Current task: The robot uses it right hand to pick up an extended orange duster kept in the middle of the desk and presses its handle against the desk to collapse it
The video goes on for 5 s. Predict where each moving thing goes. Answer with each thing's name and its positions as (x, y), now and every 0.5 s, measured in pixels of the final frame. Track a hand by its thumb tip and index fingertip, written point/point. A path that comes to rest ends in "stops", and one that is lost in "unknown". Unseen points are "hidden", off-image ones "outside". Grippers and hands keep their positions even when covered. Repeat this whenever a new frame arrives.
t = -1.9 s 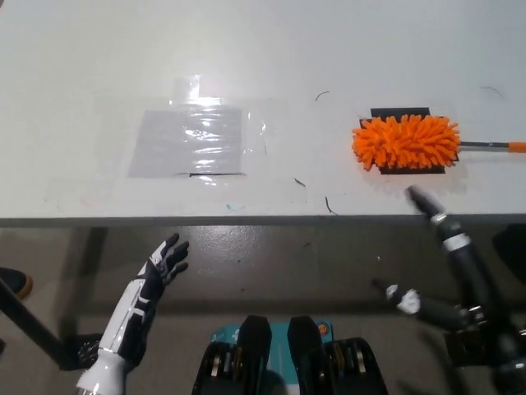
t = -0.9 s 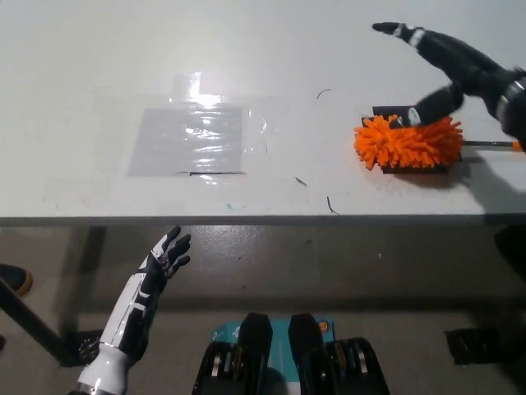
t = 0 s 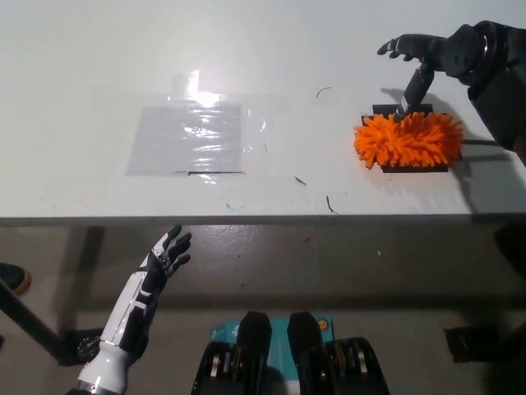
orange duster with telescopic handle: (429, 143) (429, 143) (429, 143) (429, 143) (444, 123) (453, 104) (452, 23) hidden hidden (410, 48) (406, 54)
left robot hand: (152, 252)/(179, 226) (152, 250)/(179, 224) (152, 247)/(180, 221) (152, 247)/(179, 221) (151, 250)/(179, 225) (149, 253)/(176, 227) (149, 254)/(176, 228) (147, 262)/(175, 235) (143, 274)/(170, 247) (140, 272)/(168, 245) (138, 273)/(166, 246)
right robot hand: (396, 120)/(378, 53) (404, 133)/(383, 68) (397, 159)/(373, 102) (394, 163)/(377, 122) (408, 144)/(398, 112) (414, 127)/(407, 93) (410, 33)/(404, 18) outside outside (413, 0)/(436, 0) (398, 3)/(420, 0)

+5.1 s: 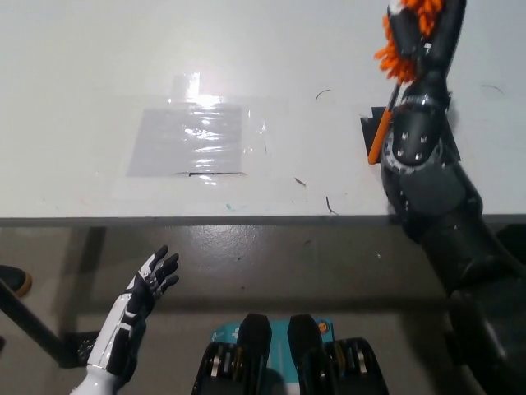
orange duster with telescopic handle: (404, 56) (400, 68) (408, 59) (449, 10) (411, 32) (393, 92) (381, 118) stops
left robot hand: (138, 273)/(166, 246) (137, 278)/(165, 252) (135, 276)/(162, 249) (133, 267)/(160, 241) (132, 268)/(159, 242) (130, 270)/(157, 243) (130, 271)/(158, 244) (131, 273)/(159, 245) (134, 266)/(162, 238) (144, 228)/(172, 201) (151, 210)/(179, 185)
right robot hand: (393, 4)/(415, 0) (384, 34)/(392, 14) (384, 38)/(385, 22) outside (379, 32)/(378, 0) (363, 93)/(356, 39) (345, 114)/(343, 48) (319, 84)/(333, 12) (337, 177)/(344, 71) (367, 238)/(409, 125) (365, 263)/(404, 161)

